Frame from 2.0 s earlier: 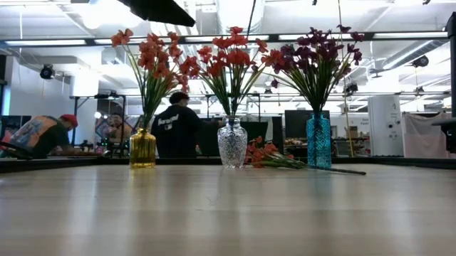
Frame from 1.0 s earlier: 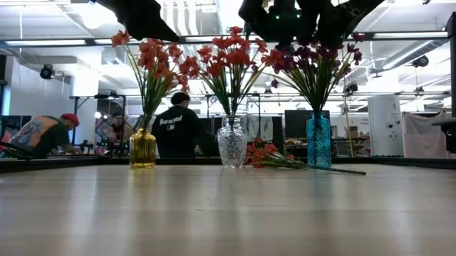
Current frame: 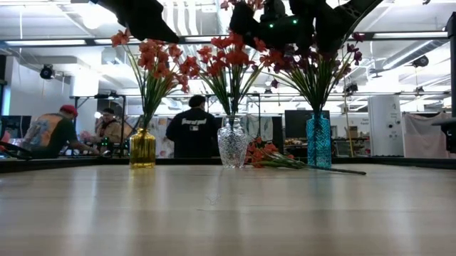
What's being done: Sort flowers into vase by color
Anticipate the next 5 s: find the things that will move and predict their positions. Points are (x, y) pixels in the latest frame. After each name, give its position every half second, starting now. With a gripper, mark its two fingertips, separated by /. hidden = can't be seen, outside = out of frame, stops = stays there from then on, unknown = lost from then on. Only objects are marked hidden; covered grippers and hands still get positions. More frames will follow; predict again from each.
red artificial flower bunch: (245, 45) (244, 48) (244, 48) (242, 52) (241, 58) (240, 61) (239, 65) (238, 68) stops
robot's left gripper: (170, 33)/(178, 41) (170, 33)/(178, 41) (170, 33)/(178, 41) (170, 34)/(179, 41) (170, 34)/(178, 41) (170, 34)/(178, 41) (170, 34)/(178, 41) (170, 34)/(178, 42) (170, 35)/(178, 42) (169, 34)/(179, 40) (182, 29)/(182, 24)
robot's right gripper: (239, 36)/(239, 36) (239, 38)/(239, 38) (240, 38)/(240, 38) (239, 42)/(239, 42) (237, 51)/(237, 51) (233, 53)/(238, 56) (230, 50)/(239, 55) (230, 53)/(243, 58) (241, 40)/(255, 47) outside outside

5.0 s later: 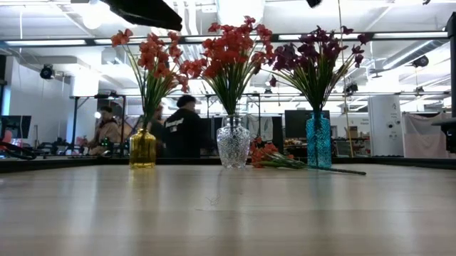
coral artificial flower bunch: (288, 161) (288, 161) (288, 161) (288, 161) (290, 161) (293, 161) (293, 162) (292, 162) (294, 158) (291, 119) (303, 12)
robot's left gripper: (182, 29)/(182, 24) (152, 50)/(146, 35) (122, 77)/(111, 57) (117, 124)/(105, 118) (116, 129)/(106, 124) (116, 129)/(105, 125) (118, 128)/(105, 125) (137, 97)/(118, 90) (163, 49)/(145, 40) (164, 54)/(151, 56) (179, 37)/(172, 37)
robot's right gripper: outside (298, 53)/(310, 70) (300, 113)/(318, 118) (304, 165)/(321, 160) (310, 174)/(316, 172) (334, 166)/(336, 166) (322, 158)/(330, 159) (295, 176)/(307, 174) (299, 176)/(302, 176) (304, 129)/(305, 129) (321, 27)/(320, 28)

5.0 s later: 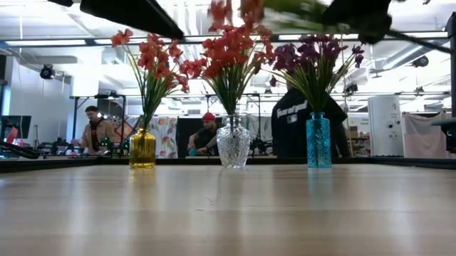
coral artificial flower bunch: (303, 12) (332, 13) (283, 20) (268, 27) (266, 28) (238, 20) (187, 15) (135, 15) (128, 24) (131, 35) (134, 46)
robot's left gripper: (179, 37)/(172, 37) outside outside outside outside outside outside outside outside (142, 27)/(142, 27) (142, 51)/(142, 51)
robot's right gripper: (321, 27)/(320, 28) outside outside outside outside outside outside outside outside outside outside

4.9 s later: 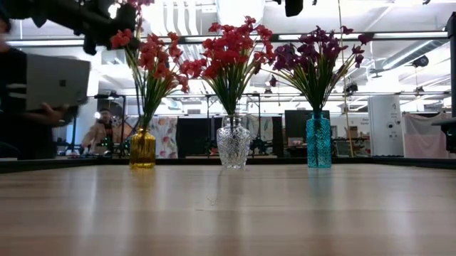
coral artificial flower bunch: (134, 44) (135, 54) (136, 62) (138, 66) (138, 68) (138, 75) (138, 82) (133, 84) (124, 81) (120, 81) (120, 81)
robot's left gripper: (143, 45)/(143, 45) (140, 50)/(140, 50) (144, 57)/(144, 57) (146, 61)/(146, 61) (145, 62)/(147, 61) (144, 64)/(148, 63) (143, 67)/(152, 63) (133, 69)/(146, 64) (119, 59)/(135, 52) (120, 33)/(134, 23) (120, 8)/outside

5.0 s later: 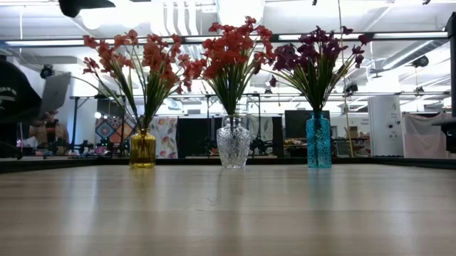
robot's left gripper: (120, 8)/outside outside outside outside outside outside (51, 11)/outside (76, 18)/outside (69, 28)/(68, 28) (65, 23)/(65, 23) (79, 50)/(79, 50)
robot's right gripper: outside outside outside outside outside outside outside outside outside/(368, 12) (377, 6)/(367, 20) (371, 18)/(363, 32)

